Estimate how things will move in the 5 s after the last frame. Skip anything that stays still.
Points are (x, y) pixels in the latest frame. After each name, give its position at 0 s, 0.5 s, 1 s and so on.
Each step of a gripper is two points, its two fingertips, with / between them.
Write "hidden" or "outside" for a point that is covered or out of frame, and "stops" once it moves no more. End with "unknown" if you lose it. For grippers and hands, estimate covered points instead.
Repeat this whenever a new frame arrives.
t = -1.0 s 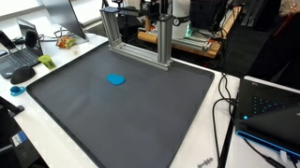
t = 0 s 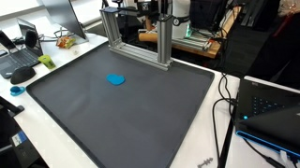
gripper: (136, 2)/(151, 6) outside/(151, 3) outside outside (138, 4)/(155, 4) (139, 8)/(156, 8) (140, 7)/(156, 7) (141, 6)/(156, 7) (138, 4)/(153, 5) outside/(150, 1) outside/(143, 1)

